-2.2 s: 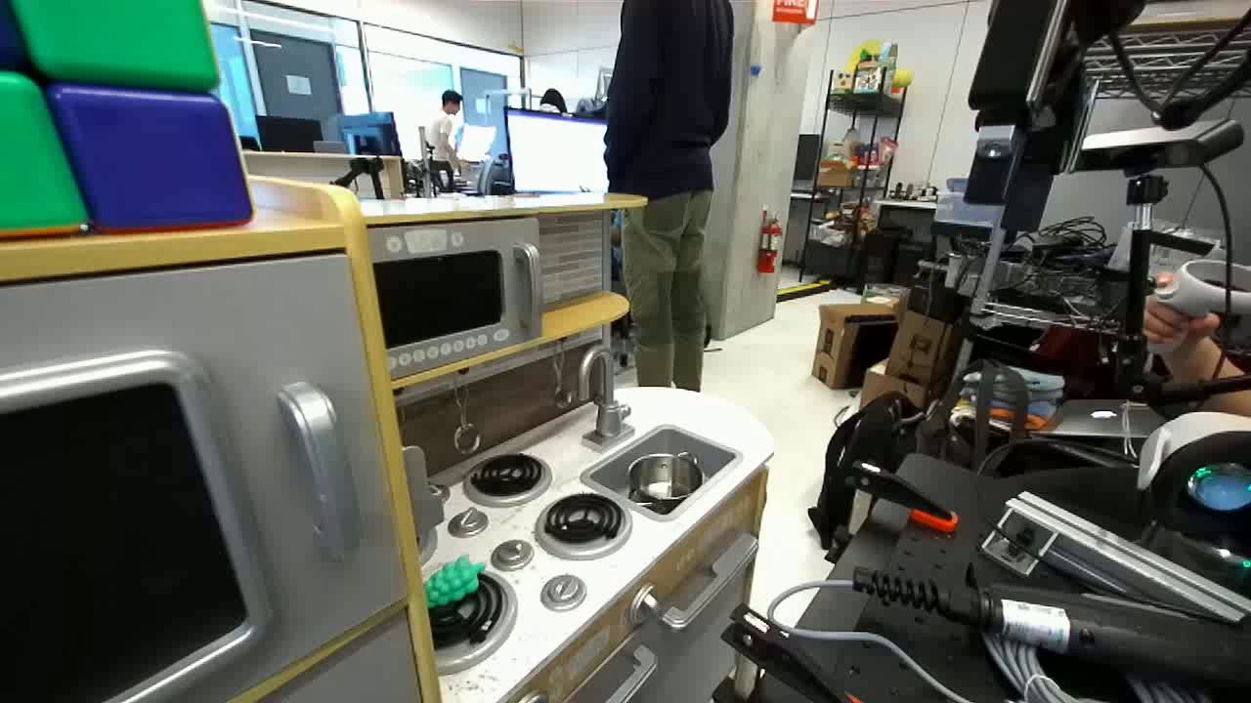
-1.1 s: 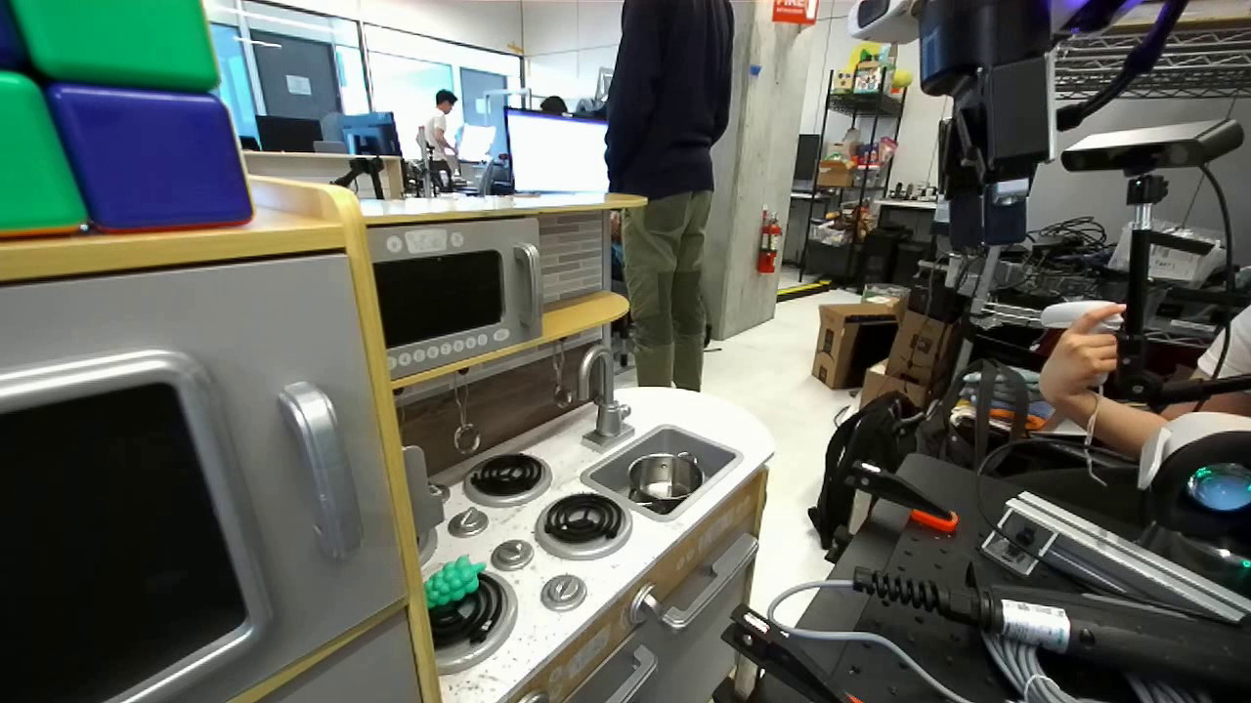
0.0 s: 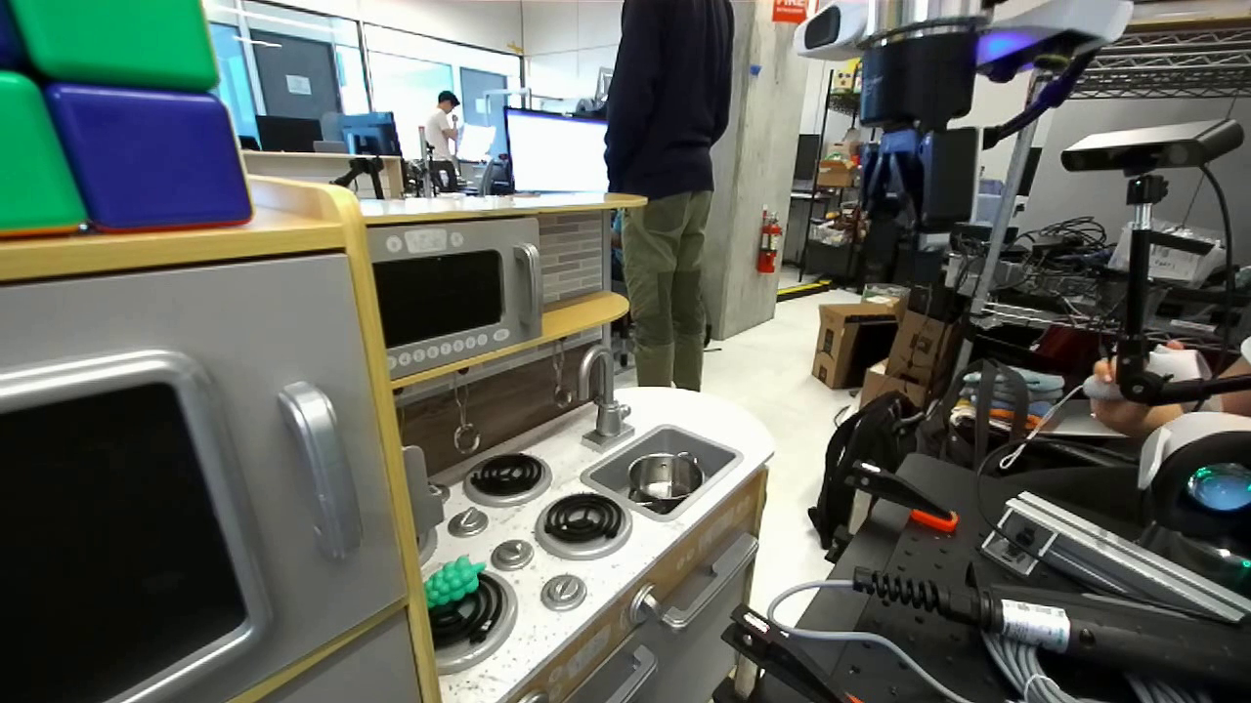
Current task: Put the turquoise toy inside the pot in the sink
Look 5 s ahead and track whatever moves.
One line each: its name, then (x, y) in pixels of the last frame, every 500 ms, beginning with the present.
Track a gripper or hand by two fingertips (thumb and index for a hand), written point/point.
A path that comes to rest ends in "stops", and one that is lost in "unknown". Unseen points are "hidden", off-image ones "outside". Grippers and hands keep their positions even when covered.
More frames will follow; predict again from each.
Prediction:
white VR controller: (1153, 371) (1063, 381) (1131, 344) (1120, 352) (1046, 383) (1027, 379) (1062, 325) (1076, 374) (1058, 422) (1019, 445) (1008, 468)
operator's hand: (1138, 361)/(1175, 348) (1059, 380)/(1035, 369) (1124, 358)/(1095, 351) (1114, 368)/(1084, 357) (1050, 396)/(1013, 382) (1052, 389)/(1001, 382) (1074, 341)/(1028, 325) (1077, 389)/(1042, 373) (1064, 421)/(1019, 422) (1027, 442)/(984, 450) (1017, 463)/(978, 471)
gripper: (883, 262)/(924, 281) (747, 248)/(762, 286) (677, 257)/(677, 291) (660, 240)/(644, 273) (640, 308)/(628, 354) (555, 344)/(559, 392) (533, 353)/(542, 401) (533, 400)/(571, 446) (514, 450)/(545, 506) (490, 475)/(506, 532) (484, 491)/(489, 545)

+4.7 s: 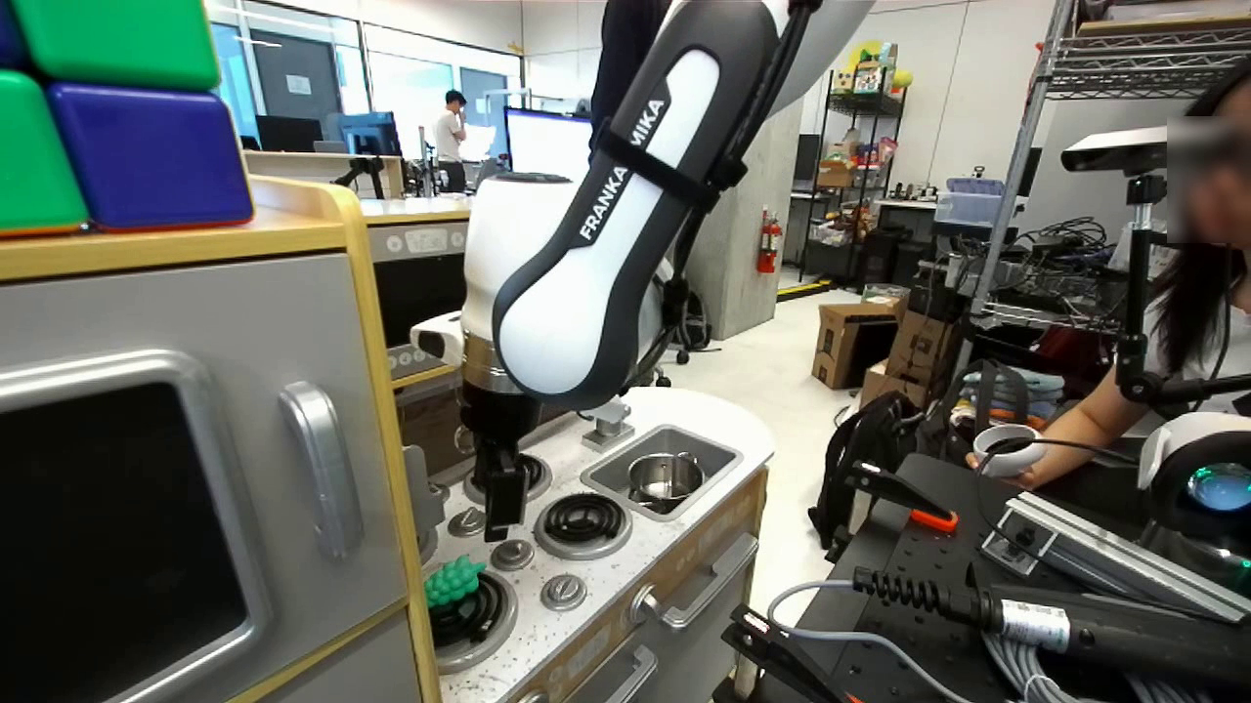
turquoise toy grapes: (453, 582) (453, 582) (453, 582) (453, 582) (451, 584) (476, 547) (536, 508) (636, 461) (690, 405) (704, 384) (674, 415)
white VR controller: (1007, 453) (1009, 475) (1014, 498) (1022, 507) (1016, 502) (1092, 410) (1143, 359) (1143, 369) (1092, 389) (1061, 422) (1053, 456)
operator's hand: (1014, 449)/(973, 459) (1018, 470)/(981, 477) (1024, 492)/(989, 498) (1032, 500)/(995, 507) (1026, 494)/(991, 504) (1108, 413)/(1074, 418) (1160, 368)/(1127, 370) (1156, 377)/(1125, 379) (1109, 395)/(1082, 402) (1077, 422)/(1050, 431) (1068, 454)/(1039, 462)
gripper: (485, 478)/(497, 534) (480, 497)/(483, 551) (469, 525)/(471, 582) (480, 541)/(485, 587) (486, 560)/(488, 574) (488, 559)/(489, 566) (586, 499)/(585, 504) (680, 471)/(678, 475) (727, 427)/(723, 429) (732, 394)/(727, 396) (696, 426)/(691, 429)

